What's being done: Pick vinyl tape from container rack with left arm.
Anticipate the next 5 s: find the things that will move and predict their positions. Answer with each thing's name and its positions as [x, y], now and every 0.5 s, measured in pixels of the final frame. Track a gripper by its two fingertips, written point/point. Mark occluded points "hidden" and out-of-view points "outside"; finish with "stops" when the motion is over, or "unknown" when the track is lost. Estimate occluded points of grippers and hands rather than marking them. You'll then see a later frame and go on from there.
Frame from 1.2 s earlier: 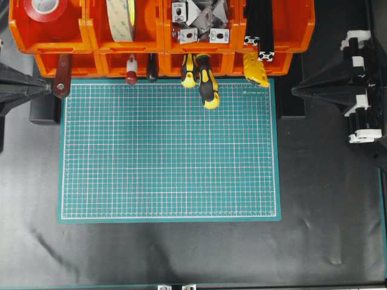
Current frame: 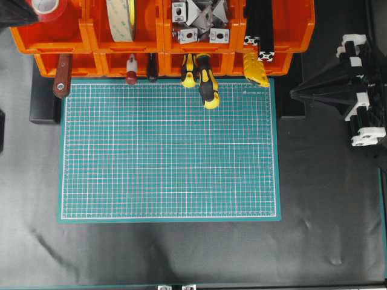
red vinyl tape roll: [45, 3] [45, 3] [45, 3] [45, 3] [41, 3] hidden hidden [134, 162] [149, 157] [154, 158] hidden
robot's left gripper: [40, 18]/[41, 23] outside/[45, 43] [54, 1]/[56, 52] [56, 2]/[59, 51] [56, 15]/[58, 41] outside/[49, 10] [79, 100]/[75, 119] [143, 180]/[139, 194] [153, 165]/[150, 177] [159, 163]/[154, 180] [162, 150]/[152, 192]
robot's right gripper: [298, 95]/[296, 87] [298, 95]/[296, 87] [298, 95]/[297, 87] [299, 94]/[298, 87] [300, 94]/[299, 86] [300, 94]/[299, 86] [305, 92]/[304, 84] [307, 92]/[306, 84] stops

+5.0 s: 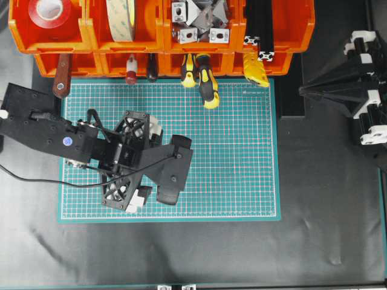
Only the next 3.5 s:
robot's left gripper: [162, 150]/[152, 192] [130, 138]/[121, 186] [55, 101]/[37, 160] [12, 82]/outside [17, 83]/outside [19, 82]/[2, 139] stops

